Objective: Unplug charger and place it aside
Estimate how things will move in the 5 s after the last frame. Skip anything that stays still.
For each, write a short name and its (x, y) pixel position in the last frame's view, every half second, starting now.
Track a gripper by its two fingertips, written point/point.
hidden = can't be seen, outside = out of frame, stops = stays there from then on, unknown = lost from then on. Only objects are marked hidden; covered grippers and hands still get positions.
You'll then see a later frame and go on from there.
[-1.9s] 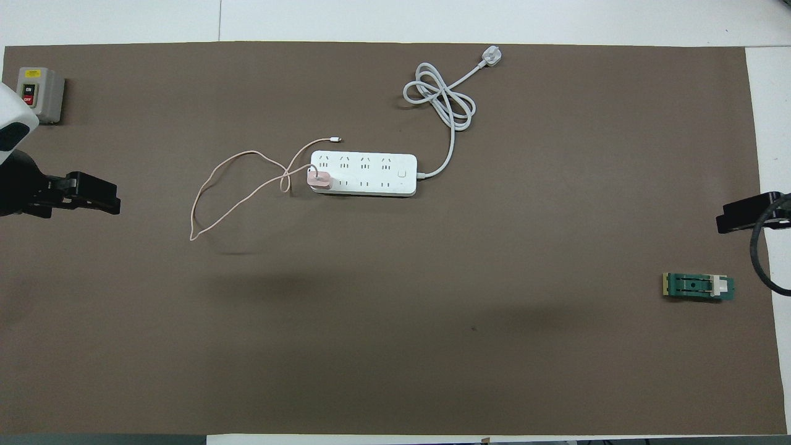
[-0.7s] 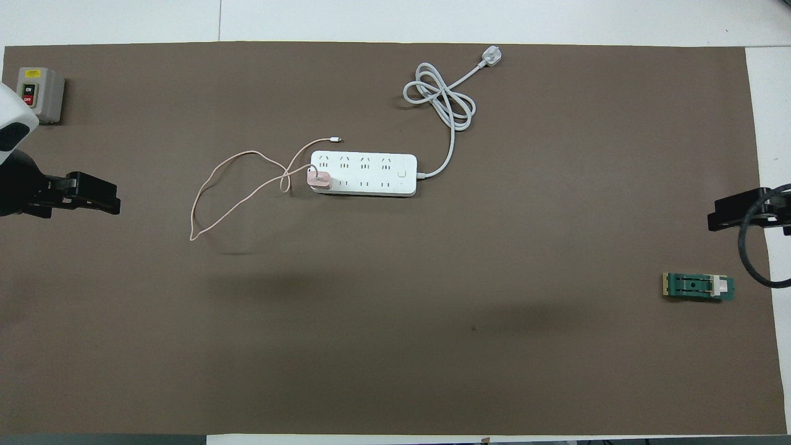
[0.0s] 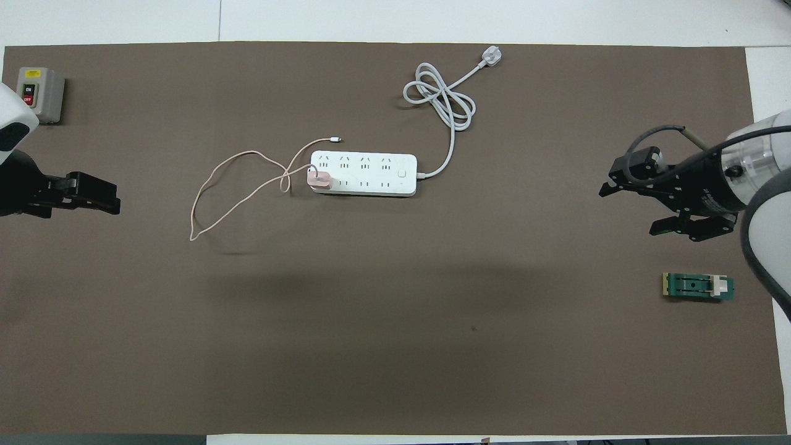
robot's left gripper: (113, 206)/(48, 210) (113, 206)/(48, 210) (113, 209)/(48, 213) (112, 210)/(47, 229) (109, 194)/(57, 240) (169, 162)/(145, 219) (251, 147)/(244, 198) (292, 152)/(288, 199) (305, 139)/(302, 184) (304, 133)/(301, 178) (317, 146)/(312, 190)
robot's right gripper: (649, 226)/(603, 191) (556, 215)/(529, 167) (498, 190)/(491, 140) (438, 178)/(438, 131) (418, 183)/(416, 137) (409, 187)/(406, 145) (397, 188)/(394, 147) (391, 193)/(386, 151) stops

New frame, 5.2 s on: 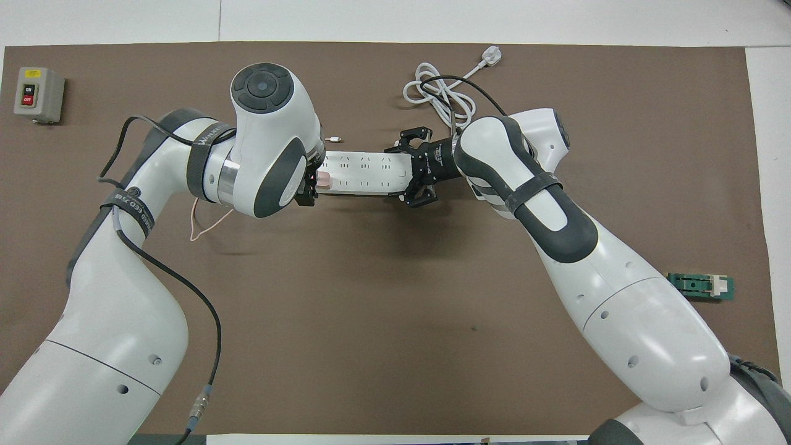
pink charger with cable: (320, 179) (320, 179) (320, 179) (320, 179) (320, 179) (320, 179) (320, 179) (320, 179) (308, 184) (281, 192) (252, 199)
robot's left gripper: (316, 150)/(312, 193) (320, 155)/(316, 198) (321, 159)/(316, 201) (319, 164)/(313, 205) (324, 164)/(318, 204) (324, 173)/(322, 188) (324, 173)/(322, 188) (324, 173)/(321, 188) (306, 175)/(303, 190) (288, 187)/(278, 201) (260, 199)/(246, 209)

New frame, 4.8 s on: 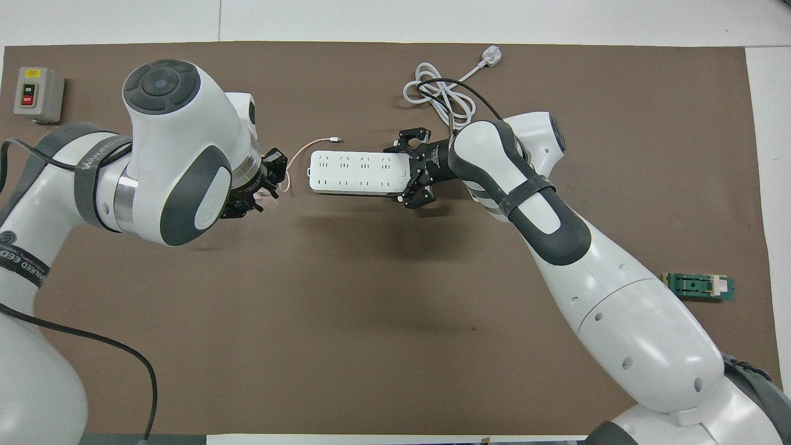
pink charger with cable: (263, 197) (235, 202) (208, 205) (194, 217) (181, 228) (180, 234) (177, 236) stops
robot's left gripper: (271, 194)/(259, 205) (245, 203)/(229, 211) (218, 200)/(201, 204) (195, 220)/(182, 222) (185, 231)/(173, 230) (184, 239)/(174, 238) (185, 236)/(160, 233) (164, 231)/(129, 226) (114, 217)/(70, 215) (93, 200)/(38, 211) (88, 198)/(28, 211)
robot's right gripper: (389, 194)/(386, 153) (388, 189)/(386, 147) (400, 177)/(398, 131) (454, 164)/(448, 113) (504, 169)/(484, 116) (598, 181)/(554, 147) (708, 182)/(646, 184) (768, 208)/(699, 216) (788, 217)/(714, 226) stops

